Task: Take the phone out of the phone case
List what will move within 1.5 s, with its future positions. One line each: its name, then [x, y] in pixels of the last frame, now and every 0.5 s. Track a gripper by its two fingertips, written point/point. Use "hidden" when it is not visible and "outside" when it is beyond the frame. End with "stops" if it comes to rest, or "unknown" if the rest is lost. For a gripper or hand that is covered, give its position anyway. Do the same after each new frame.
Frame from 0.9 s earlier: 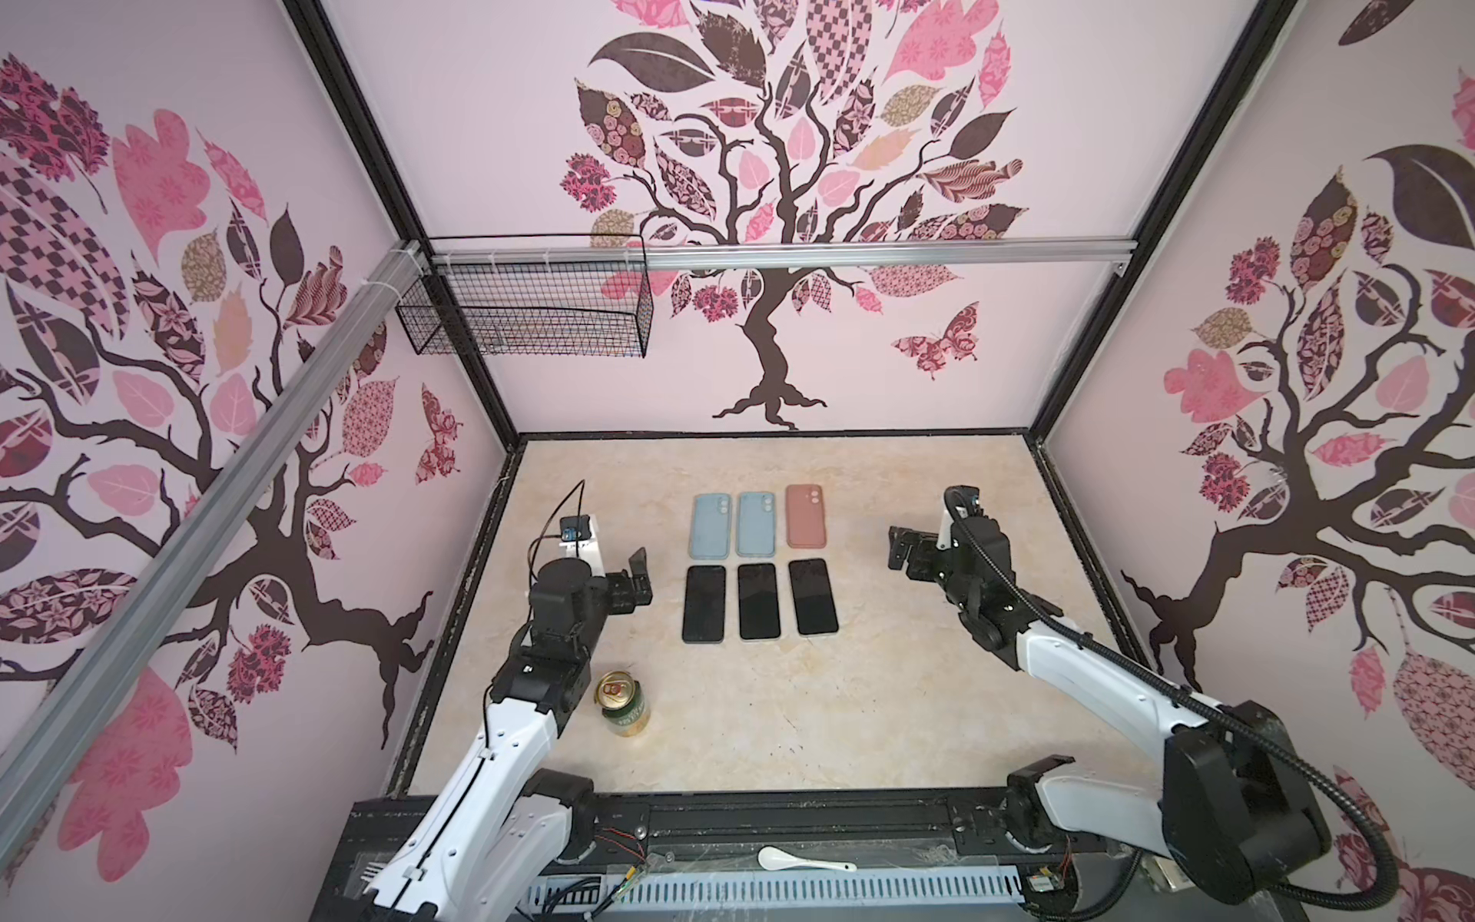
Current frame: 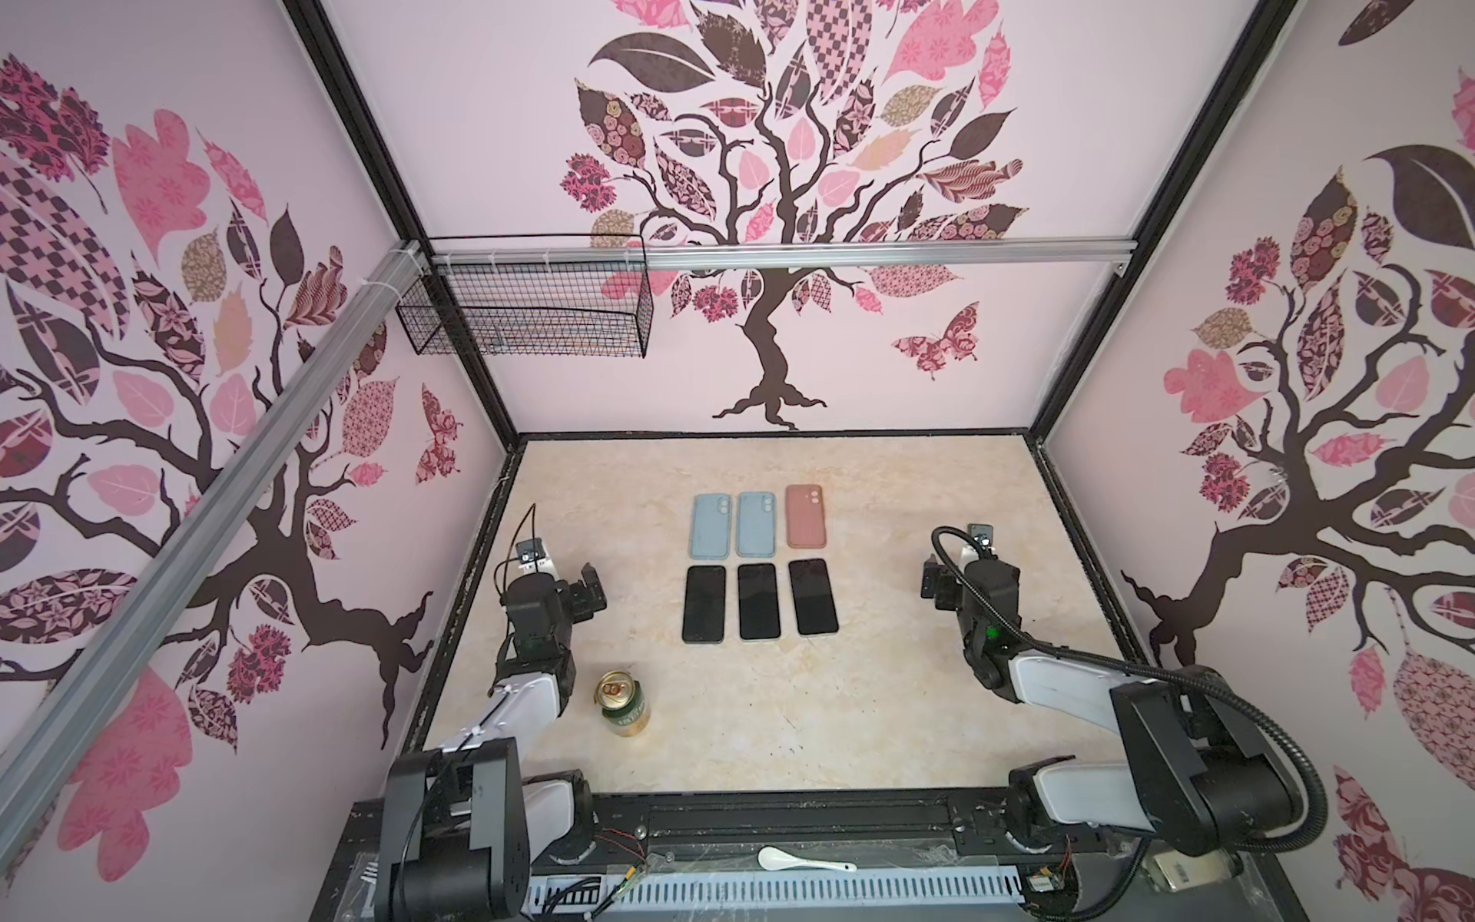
robot's left gripper: [532, 580]/[588, 565] [553, 559]/[606, 550] [575, 555]/[628, 551] [565, 554]/[619, 547]

